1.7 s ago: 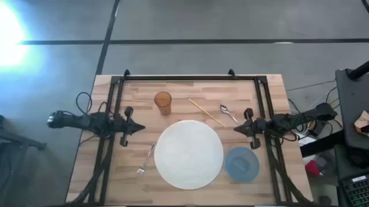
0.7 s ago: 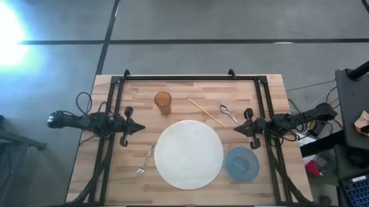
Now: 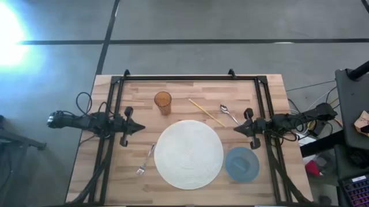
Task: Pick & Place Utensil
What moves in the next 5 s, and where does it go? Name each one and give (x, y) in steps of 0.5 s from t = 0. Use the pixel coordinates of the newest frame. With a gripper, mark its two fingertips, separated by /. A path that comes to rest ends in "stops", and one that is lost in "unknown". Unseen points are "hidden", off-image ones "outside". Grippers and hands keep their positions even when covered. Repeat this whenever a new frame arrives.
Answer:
robot's right gripper: (233, 129)/(233, 129) (233, 129)/(233, 129) (233, 129)/(233, 129) (234, 129)/(234, 129) (234, 129)/(234, 128) (241, 124)/(240, 117) (245, 121)/(244, 112) (237, 137)/(235, 129) (233, 148)/(230, 141) (232, 153)/(229, 146) (231, 155)/(227, 148)

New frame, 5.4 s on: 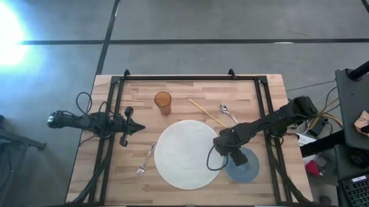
blue bowl: (242, 164) (240, 167) (240, 167) (228, 162) (206, 147) (193, 137) (192, 144) (189, 148) (187, 149) (188, 152) (189, 153)
robot's right gripper: (231, 155)/(228, 150) (231, 154)/(230, 154) (232, 153)/(232, 153) (220, 146)/(220, 146) (203, 128)/(203, 127) (201, 119)/(201, 119) (200, 132)/(200, 132) (198, 137)/(198, 137) (195, 137)/(195, 137) (197, 139)/(197, 139) (198, 140)/(198, 140)

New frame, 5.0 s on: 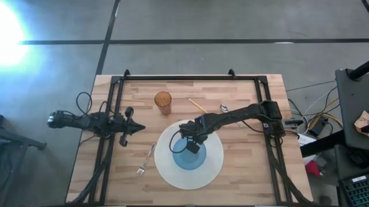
robot's left gripper: (145, 129)/(145, 129) (145, 129)/(145, 129) (145, 129)/(145, 129) (146, 123)/(145, 128) (142, 112)/(142, 119) (137, 95)/(139, 101) (144, 92)/(146, 99) (157, 97)/(157, 103) (162, 99)/(161, 105) (161, 102)/(160, 108) (161, 104)/(160, 109)
robot's right gripper: (198, 140)/(198, 140) (197, 140)/(199, 138) (196, 138)/(198, 134) (202, 121)/(204, 114) (221, 106)/(222, 99) (224, 108)/(225, 102) stops

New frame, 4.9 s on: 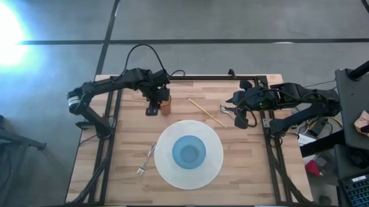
amber cup: (163, 103) (163, 103) (162, 102) (158, 109) (151, 117) (149, 122) stops
robot's left gripper: (161, 103)/(160, 109) (160, 105)/(159, 111) (159, 107)/(159, 107) (155, 113)/(155, 113) (147, 127)/(147, 127) (146, 130)/(146, 130) (147, 130)/(147, 130) (147, 129)/(146, 131) (147, 127)/(146, 134) (147, 124)/(147, 131) (150, 118)/(149, 125)

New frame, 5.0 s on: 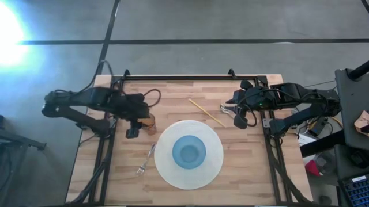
robot's left gripper: (150, 118)/(149, 125) (161, 123)/(160, 130) (161, 135)/(159, 143) (159, 142)/(156, 150) stops
robot's right gripper: (225, 108)/(226, 104) (227, 111)/(228, 105) (228, 121)/(229, 116) (222, 119)/(225, 115) (218, 106)/(222, 101) (221, 120)/(224, 115) (221, 127)/(224, 121) (219, 129)/(222, 123) (219, 129)/(222, 124) (221, 127)/(222, 126) (222, 127)/(222, 127)

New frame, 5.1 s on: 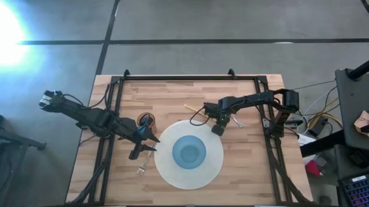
yellow straw: (205, 116) (204, 116) (202, 109) (201, 104) (200, 102) (200, 103) (198, 107) (189, 111) (175, 116) (172, 117) (172, 118)
robot's left gripper: (159, 142)/(157, 150) (159, 142)/(157, 150) (159, 142)/(157, 150) (162, 135)/(160, 145) (166, 116)/(167, 128) (170, 106)/(171, 118) (169, 102)/(170, 116) (174, 105)/(175, 118) (174, 106)/(174, 119) (174, 107)/(174, 119) (174, 114)/(174, 119)
robot's right gripper: (222, 127)/(222, 127) (221, 125)/(221, 125) (221, 122)/(221, 122) (219, 117)/(219, 117) (213, 115)/(213, 115) (208, 116)/(208, 116) (206, 117)/(206, 117) (195, 121)/(195, 121) (185, 125)/(185, 125) stops

